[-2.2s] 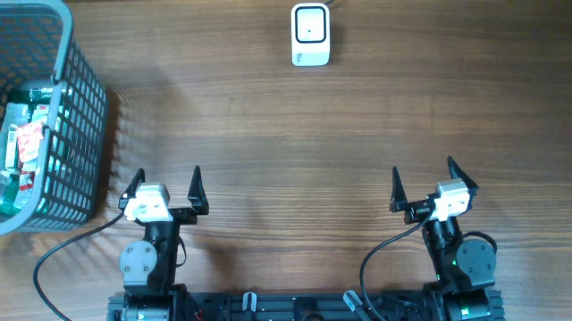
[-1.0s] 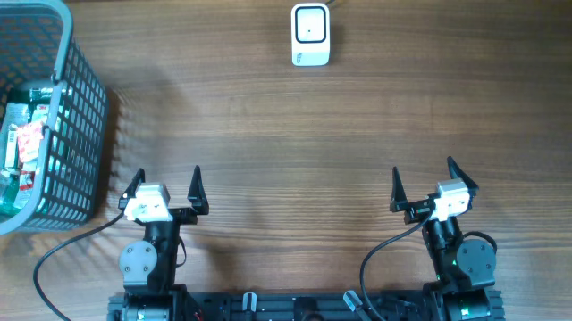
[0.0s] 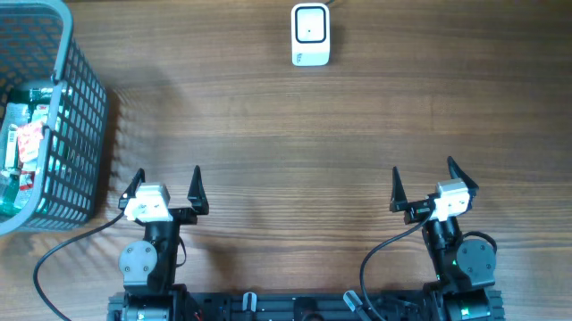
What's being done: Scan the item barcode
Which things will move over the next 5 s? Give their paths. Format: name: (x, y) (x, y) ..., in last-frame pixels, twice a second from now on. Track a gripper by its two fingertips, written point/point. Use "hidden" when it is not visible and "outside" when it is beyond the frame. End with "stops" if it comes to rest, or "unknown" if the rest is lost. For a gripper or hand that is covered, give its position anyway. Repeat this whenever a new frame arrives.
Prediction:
robot's left gripper: (145, 170)/(194, 168) (145, 170)/(193, 168) (138, 179)/(187, 175) (151, 163)/(200, 161) (164, 146)/(210, 143) (163, 138)/(209, 135) (142, 103)/(191, 90) (86, 86)/(137, 59) outside/(0, 59) outside outside

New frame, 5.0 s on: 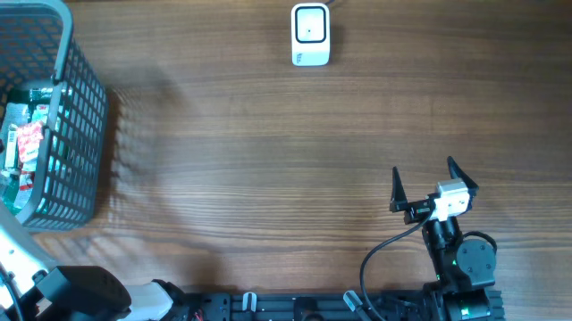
teal wipes packet: (38, 136) (38, 136) (38, 136) (38, 136) (39, 136) (40, 136) (42, 136) (46, 134) (39, 146) (30, 162) (31, 163)
small red and white packet: (30, 141) (30, 141) (30, 141) hidden hidden hidden hidden (29, 114) (34, 110) (41, 105) (43, 105)
robot's left gripper: outside outside outside outside/(19, 106) (10, 135)/(56, 119) (26, 150)/(71, 136) (52, 164)/(87, 153) (50, 153)/(72, 147) (1, 125)/(39, 115) (22, 134)/(65, 119) (58, 137)/(81, 128)

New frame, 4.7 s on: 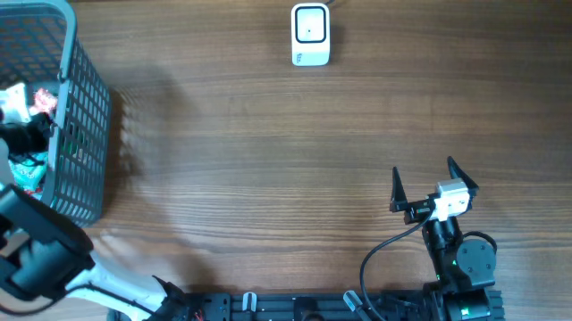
green-lidded jar: hidden hidden (13, 95) (31, 86) (74, 85) (209, 116) (314, 142) (352, 155) stops
robot's left gripper: (43, 141)/(82, 126) (57, 134)/(77, 126) outside/(2, 69) outside (50, 68)/(84, 62) (212, 95)/(238, 93) (323, 122)/(345, 126) (341, 137)/(377, 148) (296, 68)/(344, 78) (12, 65)/(72, 41) outside/(27, 125)

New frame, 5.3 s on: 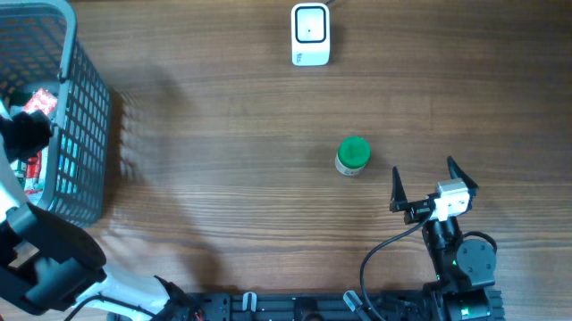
teal wipes packet: (43, 157) hidden hidden (39, 143) (76, 128) (136, 103) (215, 95) (296, 143) (316, 157) (310, 153) (300, 149)
robot's left gripper: (7, 166)/(53, 139) (46, 178)/(84, 154) (55, 177)/(84, 160) (60, 177)/(85, 163) outside (26, 78)/(34, 71) (224, 111)/(227, 110) (298, 155)/(301, 155) (306, 164)/(321, 163) (296, 156)/(310, 156) (268, 145)/(285, 145)

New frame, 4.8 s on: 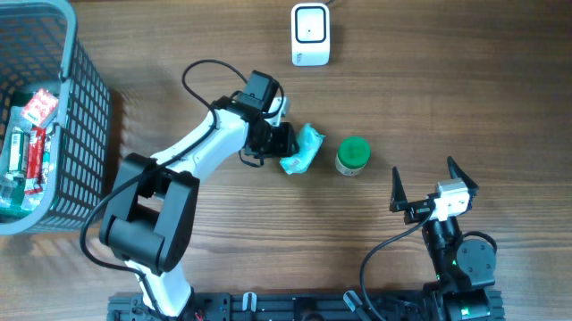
teal wipes packet: (303, 149) (296, 150) stops
robot's left gripper: (279, 150)/(295, 150) (277, 143)/(282, 143) (291, 155)/(294, 155) (292, 158)/(305, 159) (268, 109)/(296, 108) outside/(38, 17) outside/(37, 115) (1, 170)/(45, 148) (26, 183)/(64, 160) (37, 173)/(71, 148) (23, 159)/(60, 137)

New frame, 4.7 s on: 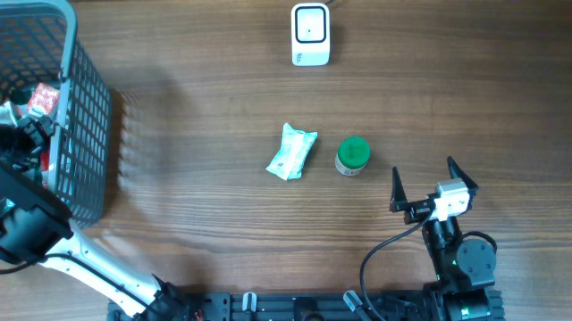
large green and white pouch: (29, 152) (29, 151) (29, 150) (29, 150) (29, 150) (27, 148) (24, 145) (10, 147) (56, 140) (145, 127) (221, 119)
small red and white packet: (43, 101) (44, 100) (45, 100) (44, 100) (45, 99) (44, 95) (40, 87) (50, 100) (56, 110) stops
robot's left gripper: (31, 164)/(66, 140) (31, 160)/(58, 143) (33, 157)/(75, 139) (21, 150)/(62, 131) (38, 153)/(77, 137) (50, 149)/(51, 148) (55, 154)/(56, 153) outside (68, 93)/(70, 92) (209, 103)/(210, 103) (226, 114)/(228, 113)

